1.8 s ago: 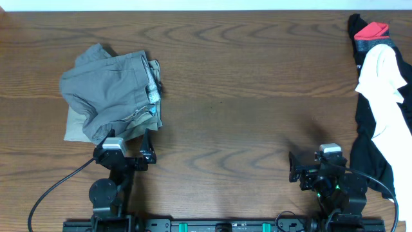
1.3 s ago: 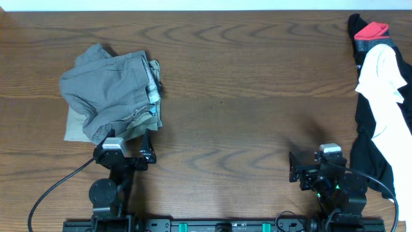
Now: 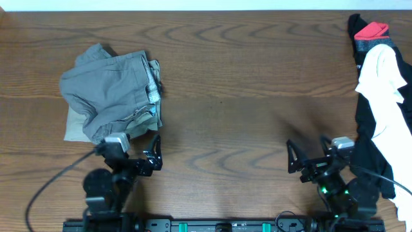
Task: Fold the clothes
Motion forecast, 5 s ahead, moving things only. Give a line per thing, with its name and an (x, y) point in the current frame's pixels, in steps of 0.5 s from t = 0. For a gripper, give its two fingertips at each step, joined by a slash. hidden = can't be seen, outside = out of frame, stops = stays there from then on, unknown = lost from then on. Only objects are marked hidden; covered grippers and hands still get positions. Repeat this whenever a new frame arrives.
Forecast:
white robot-print T-shirt: (391, 119) (391, 119) (391, 119) (391, 119) (391, 119) (380, 115) (360, 108) (296, 116) (272, 115) stops
robot's left gripper: (129, 135)/(158, 135) (120, 107)/(152, 101) (129, 115)/(160, 110) (129, 116)/(161, 113) (129, 116)/(161, 113) (129, 116)/(161, 113) (129, 116)/(161, 113) (129, 116)/(161, 113) (152, 116)/(183, 119) (214, 127)/(228, 132) (228, 128)/(244, 136)
robot's right gripper: (290, 139)/(320, 135) (298, 110)/(329, 118) (339, 76)/(366, 87) (370, 82)/(388, 94) (369, 89)/(384, 98) (377, 87)/(377, 87) (341, 44)/(341, 44) (230, 56)/(242, 55) (274, 65)/(293, 68) (315, 75)/(336, 83) (321, 77)/(342, 85)

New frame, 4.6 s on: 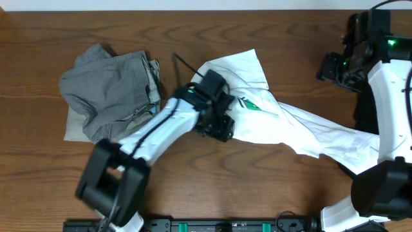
white robot-print T-shirt: (270, 114) (270, 114) (270, 114) (270, 114) (271, 114) (271, 115) (264, 121) (244, 122) (242, 122) (241, 122) (245, 120)
robot's left gripper: (220, 131)/(233, 137) (230, 129)/(245, 137) (220, 142)/(221, 142) (217, 117)/(228, 122) (228, 129)/(244, 136) (236, 140)/(236, 141) (185, 127)/(186, 127) (159, 125)/(167, 126) (160, 118)/(169, 120) (151, 115)/(165, 116) (151, 115)/(165, 116)
robot's right gripper: (318, 75)/(339, 84) (321, 77)/(342, 85) (321, 79)/(343, 88) (322, 80)/(344, 88) (321, 81)/(344, 89) (321, 81)/(344, 90) (321, 81)/(345, 90) (317, 81)/(342, 89) (246, 117)/(264, 112) (239, 146)/(254, 141) (256, 138)/(256, 138)

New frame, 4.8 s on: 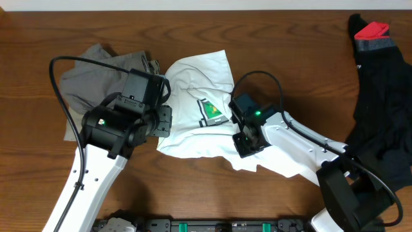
white robot-print T-shirt: (241, 122) (252, 116) (258, 114) stops
robot's left gripper: (151, 115)/(165, 116) (151, 114)/(166, 116) (159, 116)/(176, 119) (227, 124)/(239, 134) (251, 142)/(261, 157) (252, 143)/(259, 154) (239, 145)/(240, 146) (214, 125)/(214, 125) (192, 128)/(193, 128) (173, 117)/(174, 117) (150, 107)/(151, 107)
robot's right gripper: (247, 149)/(247, 149) (293, 63)/(293, 63) (306, 80)/(338, 83) (299, 91)/(324, 100) (317, 97)/(342, 110) (317, 97)/(342, 110) (317, 97)/(342, 111) (316, 99)/(342, 112) (306, 119)/(328, 128) (270, 148)/(294, 147) (269, 151)/(292, 148)

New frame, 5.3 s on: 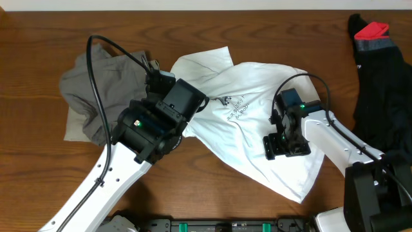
white robot-print T-shirt: (253, 117) (250, 116) (246, 116) (245, 116) (243, 116) (239, 113) (233, 105) (233, 96) (257, 90) (248, 132) (261, 68)
robot's left gripper: (146, 106)/(146, 106) (139, 101)/(139, 101) (126, 98)/(127, 98) (126, 98)/(127, 98) (125, 98)/(126, 98) (122, 98)/(123, 98) (124, 98)/(125, 98) (129, 81)/(130, 81) (118, 62)/(119, 62) (131, 40)/(133, 40) outside
robot's right gripper: (267, 157)/(289, 154) (258, 174)/(279, 167) (251, 195)/(271, 185) (255, 204)/(272, 199) (252, 202)/(264, 202) (264, 190)/(264, 190) (287, 131)/(287, 131) (327, 98)/(327, 98) outside (406, 58)/(406, 58) outside

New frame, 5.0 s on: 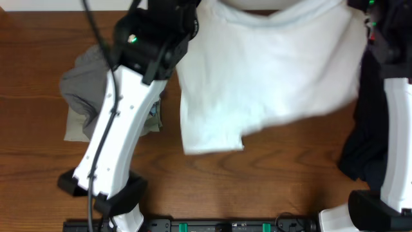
white robot-print T-shirt: (261, 68) (274, 24) (260, 55) (250, 79) stops
stack of folded grey shorts: (111, 95) (111, 95) (111, 95) (111, 95) (111, 95) (111, 95) (99, 103) (90, 108) stops
robot's left gripper: outside (141, 15)/(143, 16) (151, 45)/(163, 53) (117, 42)/(147, 54) (123, 84)/(133, 84) (124, 113)/(127, 113) (85, 128)/(86, 128) (83, 92)/(100, 86) (140, 101)/(156, 100) (186, 117)/(200, 124) (192, 125)/(204, 133)
robot's right gripper: outside (394, 24)/(394, 24) (351, 70)/(373, 71) (327, 66)/(362, 70) (318, 68)/(346, 74) (318, 68)/(346, 74) (317, 64)/(347, 71) (349, 68)/(377, 82) (331, 102)/(353, 116) (324, 101)/(344, 114) (320, 99)/(340, 112)

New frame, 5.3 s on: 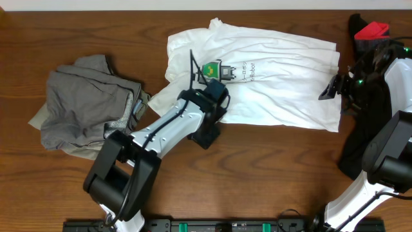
white robot-print T-shirt: (250, 79) (250, 79) (248, 82) (247, 87) (245, 92) (245, 93) (245, 93) (246, 95) (252, 102) (257, 106) (257, 106)
robot's left gripper: (193, 131)/(207, 143) (198, 124)/(206, 132) (186, 134)/(187, 134) (175, 141)/(177, 142) (172, 137)/(182, 143) (159, 136)/(170, 141) (141, 124)/(152, 125) (152, 116)/(164, 117) (144, 106)/(164, 109) (152, 111)/(171, 114) (153, 112)/(172, 114)
robot's right gripper: (320, 98)/(340, 111) (320, 97)/(340, 111) (320, 97)/(339, 110) (321, 103)/(340, 115) (311, 129)/(331, 139) (318, 121)/(344, 133) (304, 141)/(304, 141) (311, 150)/(311, 150) (344, 160)/(345, 161) (350, 123)/(355, 127) (382, 152)/(382, 152)

